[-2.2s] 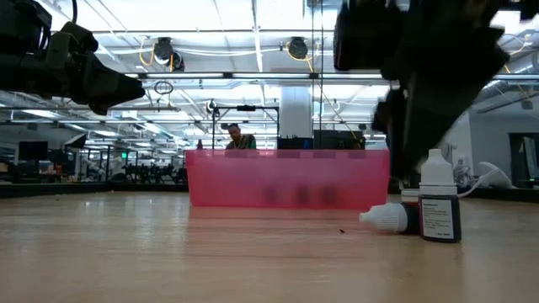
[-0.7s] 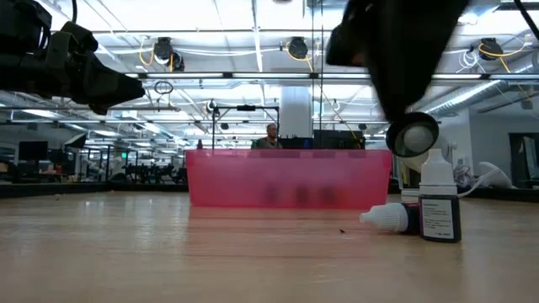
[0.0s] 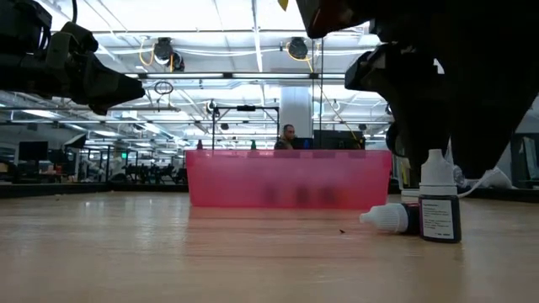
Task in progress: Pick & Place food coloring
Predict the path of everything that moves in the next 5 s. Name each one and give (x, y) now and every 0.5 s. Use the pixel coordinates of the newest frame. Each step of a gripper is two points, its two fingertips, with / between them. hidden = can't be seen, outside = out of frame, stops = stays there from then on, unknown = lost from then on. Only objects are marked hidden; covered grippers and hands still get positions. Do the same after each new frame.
small dropper bottle with white label: (439, 200) (444, 200) (450, 201) (365, 72) (340, 97) (341, 151) (345, 187) stops
robot's right gripper: (434, 205)/(404, 199) (430, 220)/(405, 213) (435, 240)/(417, 234) (352, 82)/(349, 84) (332, 102)/(333, 102) (342, 164)/(342, 164) (343, 182)/(344, 181) (340, 186)/(341, 185) (331, 178)/(333, 178) (321, 89)/(317, 98) (399, 190)/(364, 191)

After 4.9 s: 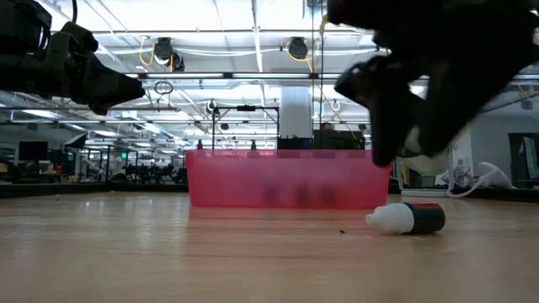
small dropper bottle with red label: (408, 218) (402, 218) (384, 191) (321, 85) (300, 88) (283, 93) (282, 96) stops
robot's left gripper: (146, 93)/(143, 87) (146, 93)/(143, 87) (146, 93)/(143, 87) (146, 93)/(143, 86) (147, 68)/(141, 59) (189, 84)/(186, 79) (257, 74)/(253, 72) (281, 83)/(280, 84) (279, 94)/(278, 94) stops
robot's right gripper: (389, 174)/(357, 177) (407, 256)/(376, 244) (364, 241)/(360, 239) (302, 82)/(301, 81) (277, 74)/(277, 74) (277, 102)/(278, 101) (275, 106)/(276, 106) stops

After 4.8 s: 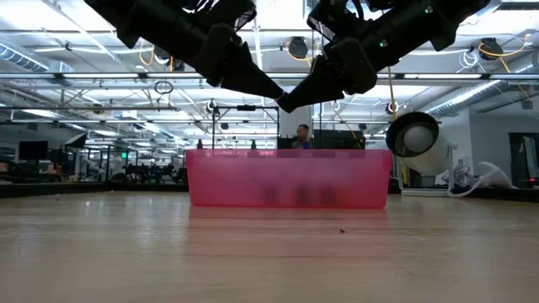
small dropper bottle with red label: (281, 98) (281, 99) (220, 115) (220, 141) (225, 159) (229, 176) (233, 189) stops
robot's left gripper: (280, 97)/(280, 97) (280, 97)/(280, 97) (216, 111)/(215, 111) (220, 141)/(220, 140) (230, 181)/(229, 181) (230, 181)/(227, 182) (224, 110)/(222, 107) (188, 107)/(198, 109) (189, 145)/(199, 146) (195, 158)/(206, 160) (193, 163)/(203, 165)
robot's right gripper: (276, 108)/(276, 107) (275, 107)/(276, 107) (301, 66)/(303, 68) (312, 34)/(314, 38) (317, 39)/(319, 43) (317, 38)/(319, 42) (326, 38)/(327, 42) (343, 22)/(343, 28) (352, 23)/(352, 29) (352, 30)/(351, 36) (351, 27)/(351, 34)

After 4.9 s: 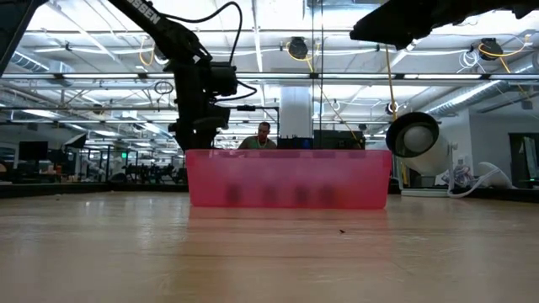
purple-capped food coloring bottle: (200, 170) (202, 163) (208, 138) (213, 143) (217, 151) (219, 163) stops
robot's left gripper: (193, 163)/(204, 165) (196, 163)/(201, 164) (202, 111)/(205, 110) (213, 89)/(213, 87) (209, 143)/(209, 142) (207, 145)/(206, 145) (215, 102)/(222, 109) (235, 111)/(249, 110) (245, 125)/(256, 123) (247, 128)/(259, 126) (243, 152)/(256, 154)
robot's right gripper: (351, 28)/(351, 34) (351, 27)/(351, 34) (351, 27)/(351, 33) (351, 27)/(351, 33) (350, 26)/(350, 33) (351, 26)/(350, 33) (359, 21)/(358, 28) outside/(391, 7) (425, 33)/(422, 41) (423, 57)/(423, 63) (423, 58)/(423, 64)

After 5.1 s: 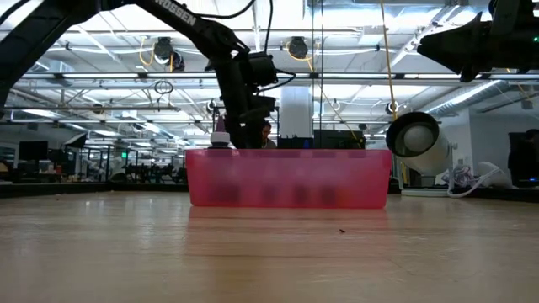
green-capped food coloring bottle: (253, 170) (253, 170) (254, 168) (254, 167) (254, 86) (261, 124) (279, 158) (284, 161) (289, 164) stops
robot's left gripper: (244, 155)/(257, 157) (245, 165)/(258, 169) (249, 167)/(257, 169) (251, 166)/(254, 167) (252, 85)/(254, 85) (258, 114)/(258, 115) (272, 152)/(272, 154) (283, 153)/(283, 153) (280, 150)/(284, 154) (280, 102)/(284, 104) (276, 80)/(286, 76)

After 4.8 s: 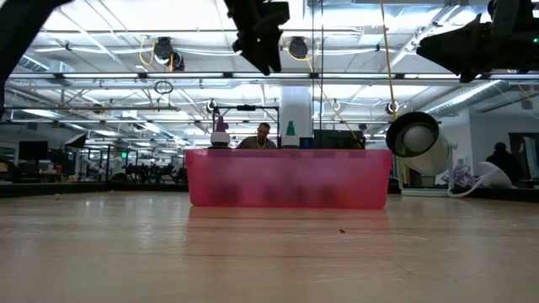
blue-capped food coloring bottle: (306, 170) (306, 170) (306, 170) (306, 170) (306, 170) (285, 124) (262, 99) (243, 131) (232, 159) (232, 166) (232, 166)
robot's left gripper: (268, 77)/(277, 75) (288, 125)/(296, 124) (298, 155)/(305, 157) (304, 159)/(311, 161) (305, 167)/(311, 168) (293, 129)/(296, 129) (255, 81)/(256, 77) (239, 139)/(240, 136) (229, 155)/(230, 154) (235, 153)/(239, 150) (246, 76)/(246, 64)

